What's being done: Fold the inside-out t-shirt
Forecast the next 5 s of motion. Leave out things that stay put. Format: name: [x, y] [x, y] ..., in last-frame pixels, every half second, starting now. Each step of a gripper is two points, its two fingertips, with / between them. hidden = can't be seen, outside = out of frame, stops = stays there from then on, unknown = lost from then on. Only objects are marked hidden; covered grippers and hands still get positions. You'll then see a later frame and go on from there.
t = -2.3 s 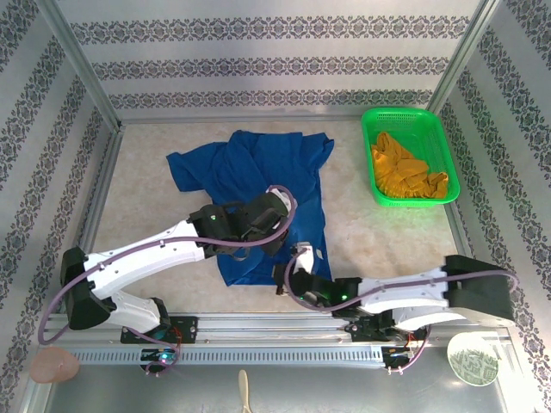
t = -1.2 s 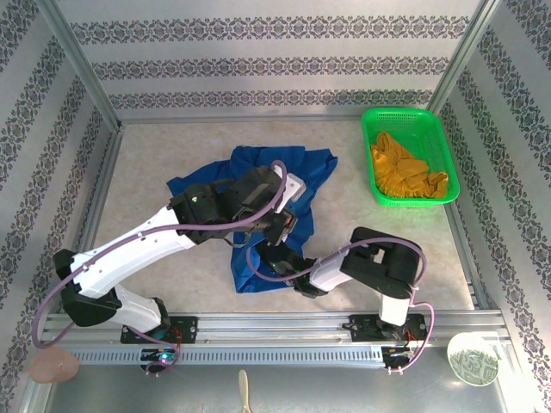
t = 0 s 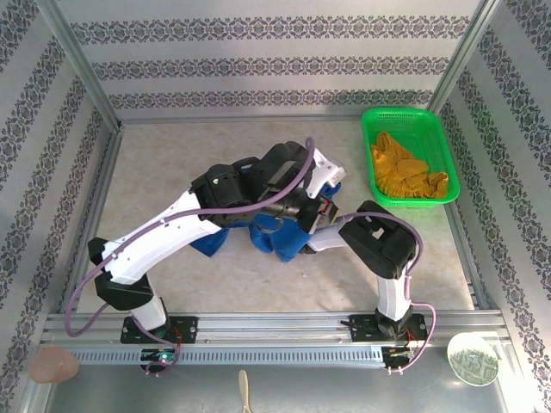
blue t-shirt: [275, 213] [281, 221] [291, 217] [295, 213] [297, 212] [300, 205] [305, 198] [288, 203] [282, 228] [281, 237] [280, 240]
robot's left gripper: [336, 214]/[336, 214] [385, 224]/[385, 224] [401, 228]/[401, 228] [380, 222]/[380, 222] [378, 215]/[378, 215] [397, 220]/[397, 220] [411, 217]/[411, 217] [245, 153]/[245, 153] [225, 177]/[230, 172] [218, 165]/[232, 158] [237, 244]/[256, 239]
robot's right gripper: [257, 195]/[264, 199] [259, 174]/[278, 186] [280, 184]/[302, 199] [293, 195]/[311, 211] [299, 201]/[299, 201] [268, 182]/[268, 182] [265, 172]/[265, 172] [263, 203]/[263, 203] [273, 176]/[273, 177] [275, 146]/[275, 146] [280, 231]/[297, 230]

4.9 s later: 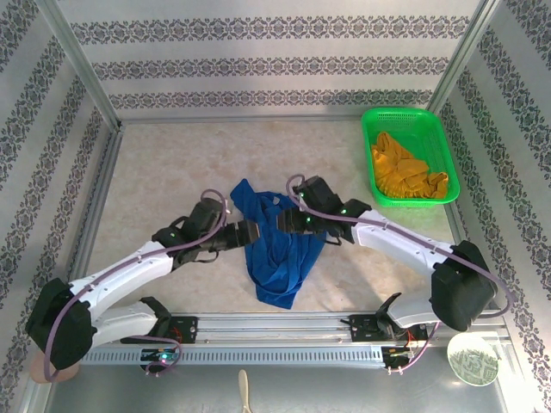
blue t-shirt: [280, 240] [279, 241] [286, 209] [275, 216] [288, 210] [251, 176] [270, 179] [247, 168] [284, 181] [303, 195] [323, 210]
robot's left gripper: [236, 237]/[256, 232] [242, 248]/[260, 245] [241, 233]/[255, 230] [255, 196]/[273, 194] [274, 194]/[274, 194] [265, 138]/[265, 138] [268, 137]/[268, 137] [254, 123]/[254, 123] [256, 126]/[256, 126] [235, 130]/[235, 130] [226, 124]/[227, 114]
robot's right gripper: [281, 222]/[295, 222] [277, 229]/[283, 229] [285, 170]/[285, 170] [280, 170]/[280, 170] [297, 167]/[297, 167] [311, 179]/[324, 185] [291, 179]/[300, 181] [317, 196]/[333, 202] [284, 153]/[302, 151] [273, 143]/[273, 143] [296, 140]/[296, 140]

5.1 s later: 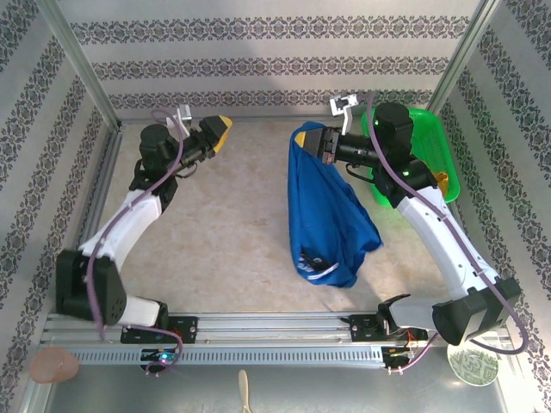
blue t-shirt: [327, 213] [292, 210] [289, 203] [291, 203] [292, 202] [263, 191] [273, 193] [267, 184] [265, 180] [263, 179] [273, 189]
robot's left gripper: [227, 132]/[231, 122] [258, 190]/[274, 189] [233, 205]/[251, 204] [250, 184]/[271, 187] [265, 164]/[265, 164] [268, 144]/[268, 144] [267, 140]/[267, 140] [269, 137]/[269, 137] [270, 139]/[270, 139] [229, 135]/[229, 135] [224, 151]/[227, 142]
robot's right gripper: [295, 137]/[296, 137] [296, 134]/[296, 134] [295, 135]/[295, 135] [295, 138]/[295, 139] [321, 147]/[321, 147] [319, 181]/[334, 187] [289, 198]/[297, 199] [278, 173]/[289, 184] [264, 147]/[266, 154] [289, 140]/[289, 140] [293, 145]/[292, 145]

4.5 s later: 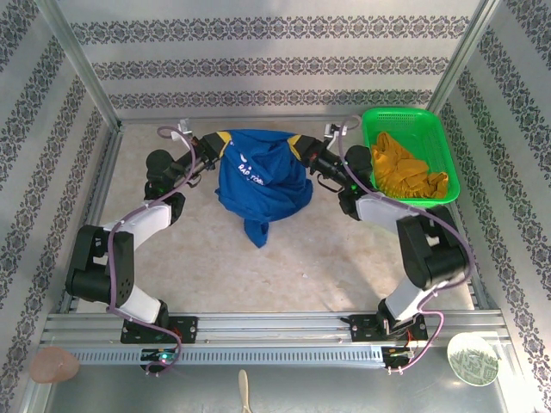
blue t-shirt: [263, 179] [273, 189] [283, 200] [290, 208] [287, 205] [283, 208] [283, 211] [283, 211] [285, 219] stops
robot's left gripper: [229, 135]/[229, 135] [224, 151]/[227, 141] [256, 171]/[272, 175] [264, 181]/[269, 182] [265, 154]/[265, 154] [268, 153]/[268, 153] [271, 157]/[271, 157] [235, 150]/[240, 145] [244, 162]/[256, 159] [247, 167]/[266, 176] [277, 173]/[277, 174]
robot's right gripper: [289, 140]/[289, 140] [293, 144]/[293, 145] [291, 153]/[291, 153] [291, 157]/[291, 157] [299, 164]/[303, 172] [311, 169]/[326, 170] [277, 179]/[288, 174] [288, 169]/[288, 169] [285, 174]/[285, 173] [283, 180]/[283, 179] [287, 175]/[287, 175]

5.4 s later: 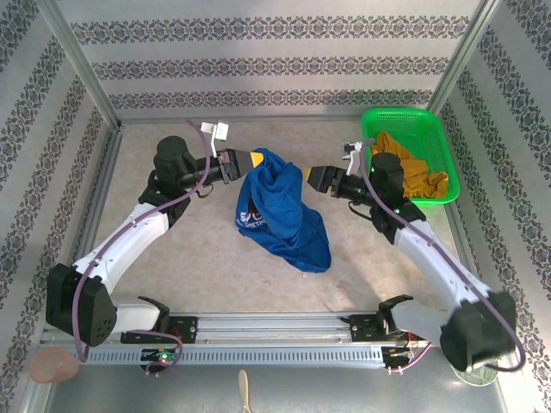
blue t-shirt: [282, 215] [282, 215] [281, 214] [280, 212] [281, 215] [282, 217] [282, 209] [279, 203] [278, 206] [278, 212] [279, 221]
robot's left gripper: [262, 156]/[262, 156] [259, 156]/[259, 156] [247, 162]/[247, 162] [253, 180]/[262, 174] [238, 154]/[246, 152] [273, 163]/[279, 160] [279, 109]/[279, 109] [280, 89]/[280, 89] [281, 105]/[281, 105] [276, 101]/[276, 101] [264, 120]/[273, 109]
robot's right gripper: [304, 172]/[313, 174] [272, 178]/[291, 182] [291, 168]/[291, 168] [281, 156]/[281, 155] [291, 158]/[291, 158] [287, 160]/[287, 160] [298, 161]/[299, 164] [310, 163]/[316, 162] [276, 155]/[288, 148] [289, 144]/[289, 144] [301, 139]/[301, 139]

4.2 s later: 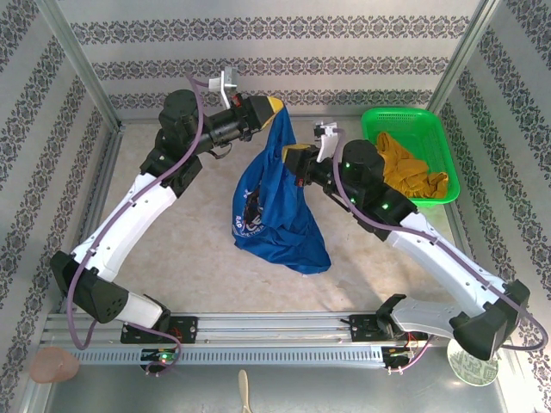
blue t-shirt: [277, 206] [278, 216] [280, 225] [281, 234] [272, 227] [264, 221] [263, 219] [263, 219] [267, 191] [268, 169] [268, 174]
robot's left gripper: [281, 104]/[281, 104] [273, 99]/[273, 99] [250, 139]/[260, 131] [242, 212]/[261, 206] [258, 205]/[258, 205] [181, 151]/[197, 136] [253, 203]/[279, 202] [257, 204]/[257, 204] [261, 99]/[262, 99] [273, 92]/[273, 92] [272, 84]/[273, 83]
robot's right gripper: [284, 149]/[285, 149] [297, 142]/[297, 142] [308, 137]/[308, 137] [314, 210]/[329, 216] [305, 226]/[322, 230] [306, 220]/[323, 225] [299, 221]/[317, 225] [299, 222]/[317, 226] [309, 194]/[326, 197] [269, 160]/[287, 155] [273, 151]/[273, 151]

